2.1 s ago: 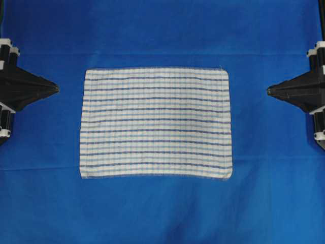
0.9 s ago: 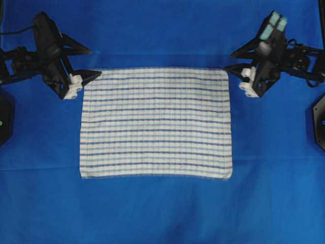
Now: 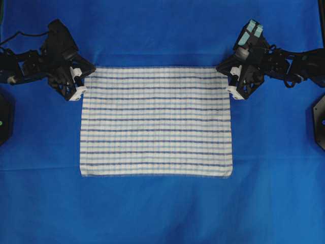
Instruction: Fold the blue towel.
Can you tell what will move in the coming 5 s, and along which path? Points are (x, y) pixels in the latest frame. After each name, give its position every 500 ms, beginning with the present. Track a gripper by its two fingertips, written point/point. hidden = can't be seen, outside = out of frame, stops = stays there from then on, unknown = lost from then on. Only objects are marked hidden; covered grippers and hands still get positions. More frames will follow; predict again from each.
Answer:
blue and white striped towel: (156, 121) (156, 121) (156, 120) (156, 129) (156, 140) (156, 146) stops
robot's left gripper: (93, 69)/(94, 71) (95, 69)/(96, 72) (95, 64)/(96, 66) (93, 87)/(94, 90) (86, 133)/(85, 136) (86, 160)/(85, 163) (87, 161)/(86, 164) (87, 143)/(82, 169) (90, 114)/(90, 140) (90, 117)/(91, 141) (88, 124)/(88, 127)
robot's right gripper: (219, 73)/(224, 65) (219, 70)/(223, 62) (219, 66)/(223, 58) (220, 85)/(224, 76) (224, 134)/(225, 124) (229, 157)/(229, 146) (226, 164)/(226, 153) (224, 171)/(224, 143) (220, 133)/(225, 107) (221, 133)/(227, 108) (223, 128)/(225, 119)

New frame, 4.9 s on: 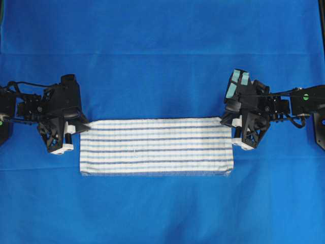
blue and white striped towel: (156, 147) (156, 147) (159, 125) (160, 111) (167, 100) (182, 92) (205, 95) (195, 97) (185, 98) (177, 99) (172, 100)
robot's left gripper: (88, 123)/(88, 128) (87, 124)/(87, 127) (87, 115)/(87, 118) (86, 112)/(86, 115) (128, 145)/(128, 149) (174, 164)/(173, 168) (212, 170)/(212, 174) (203, 170)/(202, 173) (169, 167)/(169, 170) (167, 156)/(167, 184) (146, 139)/(143, 170)
robot's right gripper: (223, 128)/(226, 116) (222, 127)/(224, 118) (230, 114)/(232, 103) (232, 97)/(234, 87) (212, 55)/(217, 45) (191, 21)/(197, 12) (204, 18)/(209, 8) (199, 24)/(204, 14) (170, 23)/(174, 14) (167, 30)/(177, 8) (181, 35)/(192, 8)

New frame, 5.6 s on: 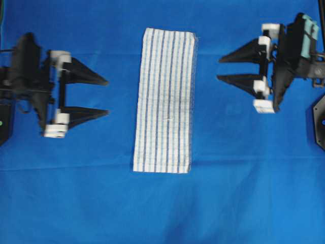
blue and white striped towel: (165, 101) (165, 101) (165, 101) (165, 101) (165, 101) (165, 101) (165, 100) (165, 95) (165, 86) (164, 98) (164, 110)
robot's left gripper: (106, 80)/(106, 113) (91, 73)/(92, 105) (101, 66)/(104, 99) (131, 31)/(143, 62) (142, 18)/(156, 43) (145, 25)/(157, 43) (152, 36)/(153, 38) (149, 25)/(151, 27) (149, 20)/(150, 23) (147, 34)/(149, 37) (146, 90)/(146, 93)
robot's right gripper: (217, 86)/(221, 55) (219, 98)/(221, 68) (215, 92)/(220, 59) (197, 54)/(209, 26) (190, 47)/(204, 24) (189, 48)/(201, 29) (191, 44)/(196, 35) (191, 31)/(196, 23) (190, 26)/(196, 18) (190, 44)/(194, 34) (191, 94)/(193, 83)

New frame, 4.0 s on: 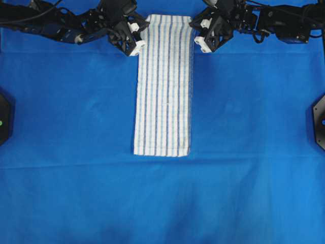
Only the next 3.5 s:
blue and white striped towel: (165, 85) (164, 98) (164, 110) (164, 117) (164, 120) stops
robot's left gripper: (149, 20)/(150, 23) (147, 34)/(149, 37) (146, 89)/(146, 92) (143, 127)/(142, 130) (140, 136)/(140, 139) (142, 127)/(139, 148) (131, 122)/(128, 144) (89, 105)/(84, 130)
robot's right gripper: (190, 26)/(196, 18) (190, 43)/(194, 34) (191, 94)/(193, 83) (189, 129)/(190, 118) (190, 141)/(190, 129) (187, 143)/(187, 131) (190, 149)/(191, 119) (231, 128)/(230, 93)

